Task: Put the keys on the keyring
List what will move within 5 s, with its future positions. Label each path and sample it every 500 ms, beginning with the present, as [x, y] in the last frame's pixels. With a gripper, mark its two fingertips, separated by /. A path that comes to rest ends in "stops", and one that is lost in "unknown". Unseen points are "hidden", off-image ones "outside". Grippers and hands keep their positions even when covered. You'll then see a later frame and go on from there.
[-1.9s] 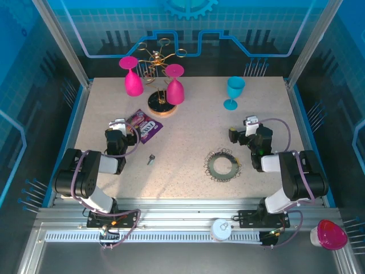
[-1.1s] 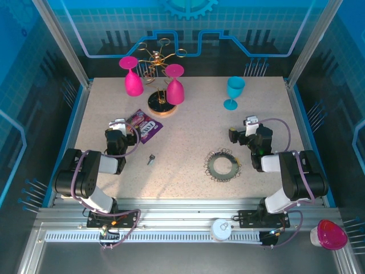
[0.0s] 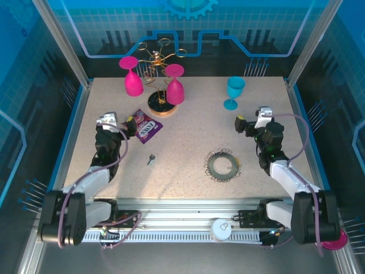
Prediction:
metal disc with keyrings: [222, 166] [222, 166] [222, 166] [222, 166] [222, 166] [222, 166] [222, 166] [213, 163] [201, 160] [194, 159] [194, 159]
robot's left gripper: [109, 120]/[130, 117] [136, 134]/[154, 134] [181, 156]/[193, 163] [204, 154]/[209, 160] [202, 162]/[205, 166] [205, 161]/[208, 163] [206, 164]/[206, 164] [202, 158]/[202, 158] [193, 150]/[193, 150] stops
robot's right gripper: [240, 116]/[260, 115] [222, 135]/[237, 135] [226, 144]/[240, 146] [227, 142]/[242, 144] [228, 143]/[243, 145] [229, 144]/[243, 146] [229, 144]/[244, 146] [224, 140]/[236, 136] [207, 154]/[209, 148] [199, 153]/[200, 148] [197, 152]/[197, 149]

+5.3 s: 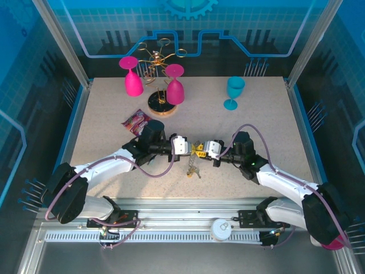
robot's left gripper: [195, 150]/[195, 150] [194, 150]/[194, 152] [194, 150]/[194, 154] [192, 154]/[192, 154] [191, 155]/[191, 155] [191, 154]/[191, 154] [185, 152]/[186, 159] [187, 150]/[188, 154] [189, 150]/[190, 155] [190, 152]/[191, 156] [191, 154]/[191, 154]

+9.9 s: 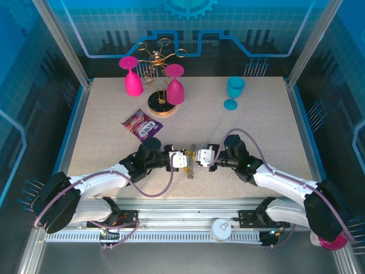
metal disc with keyrings: [192, 161] [192, 156] [166, 147] [132, 148] [121, 150] [121, 151] [124, 151] [140, 151] [173, 160] [185, 165] [187, 165]
blue-headed key: hidden hidden hidden [151, 159] [151, 159] [151, 159] [153, 160] [175, 157] [201, 153] [203, 159] [200, 161]
robot's left gripper: [191, 155]/[191, 155] [190, 149]/[190, 149] [162, 139]/[162, 139] [123, 141]/[124, 141] [112, 143]/[112, 143] [111, 143]/[111, 143] [111, 143]/[111, 143] [134, 143]/[134, 143] [174, 154]/[174, 154] [185, 158]/[185, 158] [187, 158]/[187, 158]
robot's right gripper: [193, 156]/[193, 155] [197, 151]/[201, 141] [202, 146]/[206, 141] [165, 151]/[169, 146] [150, 154]/[155, 151] [152, 158]/[156, 156] [153, 154]/[154, 154] [177, 154]/[177, 153] [206, 153]/[206, 153] [206, 165]/[206, 165] [200, 168]/[200, 167]

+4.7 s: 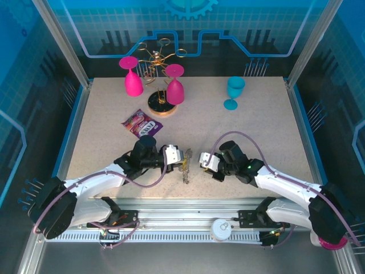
metal disc with keyrings: [187, 166] [187, 164] [188, 163] [188, 162] [188, 162] [188, 161] [188, 160] stops
blue-headed key: [201, 162] [199, 160] [197, 158] [194, 156] [190, 152] [189, 150] [188, 149] [187, 149] [187, 149] [188, 151] [189, 153]
robot's left gripper: [186, 159]/[186, 159] [187, 157]/[187, 158] [187, 155]/[187, 155] [186, 154]/[186, 154] [186, 153]/[186, 153] [187, 153]/[187, 153] [186, 151]/[186, 151] [186, 149]/[186, 150] [187, 151]/[187, 151] stops
robot's right gripper: [205, 167]/[205, 167] [198, 166]/[198, 165] [200, 164]/[200, 164] [196, 156]/[196, 156] [192, 153]/[192, 152] [191, 151]/[192, 150] [191, 148]/[191, 148] [190, 145]/[190, 145] [189, 146]/[190, 145] [196, 147]/[203, 140] [194, 155]/[195, 148]

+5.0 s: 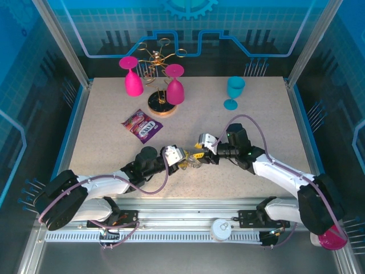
blue-headed key: [189, 153] [189, 153] [188, 153] [186, 154] [186, 155] [187, 156] [189, 157] [189, 162] [190, 166] [190, 169] [190, 171]
robot's right gripper: [194, 155]/[196, 148] [191, 152]/[191, 149] [190, 153]/[190, 152] [188, 153]/[188, 153] [188, 155]/[188, 152] [195, 156]/[197, 148] [192, 152]/[192, 152] [191, 154]/[191, 153] [196, 155]/[198, 147] [192, 155]/[193, 151] [191, 154]/[191, 154]

